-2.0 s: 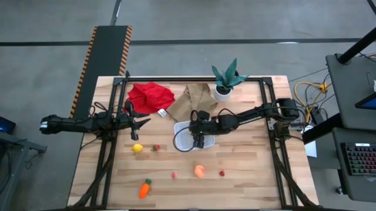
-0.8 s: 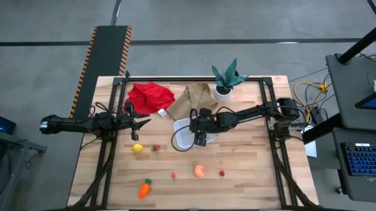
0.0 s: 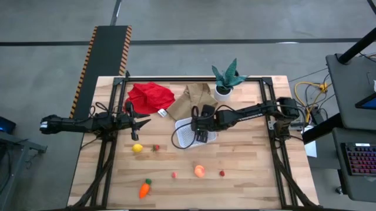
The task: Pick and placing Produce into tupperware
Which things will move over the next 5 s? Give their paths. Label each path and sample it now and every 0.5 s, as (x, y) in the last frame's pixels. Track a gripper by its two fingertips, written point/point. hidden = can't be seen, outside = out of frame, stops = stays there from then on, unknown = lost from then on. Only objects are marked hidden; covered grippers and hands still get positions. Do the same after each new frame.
robot's right gripper: (197, 128)/(200, 118) (195, 128)/(199, 117) (206, 142)/(213, 135) (214, 166)/(221, 159) (216, 175)/(223, 168) (218, 177)/(225, 170) (220, 176)/(226, 169) (220, 175)/(224, 170) (220, 175)/(223, 172) (218, 173)/(220, 170) (206, 160)/(207, 157)

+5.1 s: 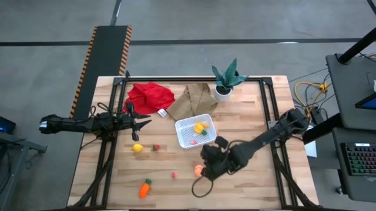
robot's right gripper: (203, 156)/(205, 153) (200, 135)/(202, 132) (202, 123)/(203, 121) (203, 124)/(204, 121) (203, 124)/(205, 120) (198, 127)/(200, 122) (195, 161)/(195, 152) (197, 176)/(196, 160) (197, 178)/(197, 164) (199, 180)/(199, 167) (200, 179)/(201, 166)

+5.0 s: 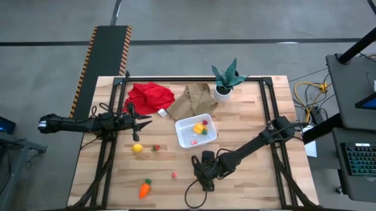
robot's right gripper: (200, 179)/(201, 166) (202, 178)/(203, 166) (202, 178)/(203, 165) (202, 176)/(203, 167) (202, 176)/(203, 167) (202, 177)/(203, 167) (199, 174)/(200, 164) (194, 151)/(195, 142) (197, 132)/(199, 124) (201, 129)/(203, 120) (202, 127)/(204, 118)

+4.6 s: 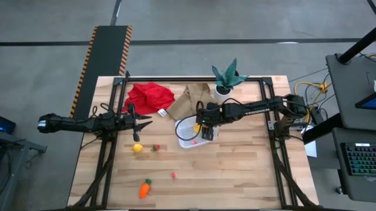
robot's left gripper: (152, 118)/(152, 121) (152, 118)/(152, 121) (152, 118)/(152, 121) (152, 118)/(152, 121) (152, 118)/(153, 121) (152, 118)/(152, 121) (152, 118)/(152, 121) (152, 118)/(152, 121) (151, 116)/(152, 121) (144, 118)/(140, 129) (144, 116)/(145, 125)
robot's right gripper: (202, 128)/(204, 119) (202, 127)/(205, 117) (196, 128)/(198, 117) (198, 130)/(197, 121) (227, 132)/(226, 124) (229, 120)/(229, 120) (232, 120)/(232, 120) (232, 125)/(232, 125) (233, 121)/(233, 121) stops

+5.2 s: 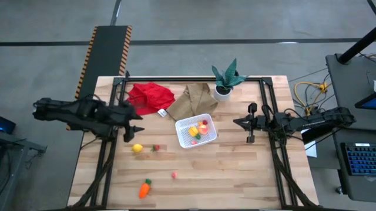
robot's left gripper: (144, 119)/(145, 129) (138, 132)/(141, 141) (133, 137)/(137, 146) (128, 136)/(132, 145) (126, 137)/(129, 148) (137, 142)/(137, 154) (139, 143)/(140, 154) (139, 145)/(140, 155) stops

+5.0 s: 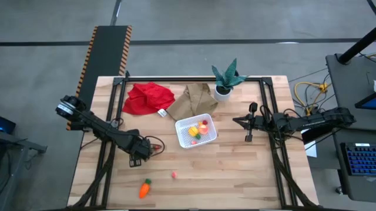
yellow lemon: hidden hidden hidden hidden (180, 123) (187, 126) (186, 128) (182, 129) stops
robot's left gripper: (139, 147)/(140, 154) (141, 146)/(142, 153) (146, 140)/(147, 146) (165, 122)/(167, 129) (183, 116)/(184, 124) (192, 122)/(191, 129) (191, 121)/(191, 129) (187, 119)/(186, 128) (165, 121)/(168, 128) (158, 136)/(163, 142) (154, 143)/(160, 148)

